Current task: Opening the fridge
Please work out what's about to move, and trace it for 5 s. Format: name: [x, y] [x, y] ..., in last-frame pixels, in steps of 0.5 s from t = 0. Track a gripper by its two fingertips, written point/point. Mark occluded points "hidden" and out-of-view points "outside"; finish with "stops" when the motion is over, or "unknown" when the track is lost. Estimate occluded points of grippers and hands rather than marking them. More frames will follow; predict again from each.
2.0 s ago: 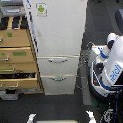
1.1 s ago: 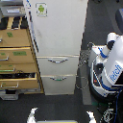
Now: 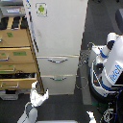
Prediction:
robot's right gripper: [39, 83]/[47, 89] [39, 77]/[47, 83] [37, 66]/[46, 71] [35, 48]/[44, 51] [30, 40]/[39, 43] [26, 36]/[35, 39] [25, 31]/[34, 33] [28, 31]/[37, 33] [33, 35]/[41, 36] [33, 35]/[40, 35] [33, 39]/[40, 41]

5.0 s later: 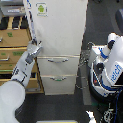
white fridge door: [57, 27] [57, 27] [57, 27] [57, 27] [57, 27] [56, 29] [54, 34] [63, 41] [79, 46] [93, 48] [99, 48]
robot's right gripper: [33, 39]/[40, 41] [33, 42]/[39, 43] [34, 42]/[38, 43] [34, 40]/[37, 41] [34, 41]/[36, 41] [34, 46]/[36, 46] [30, 55]/[31, 56] outside outside [10, 80]/[12, 87] [37, 65]/[41, 72]

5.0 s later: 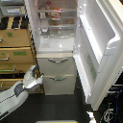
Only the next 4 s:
white fridge door: [99, 48] [101, 47] [102, 46] [104, 40] [105, 36] stops
robot's right gripper: [37, 65]/[41, 72] [61, 54]/[66, 64] [86, 49]/[92, 60] [112, 48]/[119, 60] outside [112, 54]/[116, 67] [86, 57]/[88, 70] [59, 62]/[61, 74] [39, 73]/[44, 82]

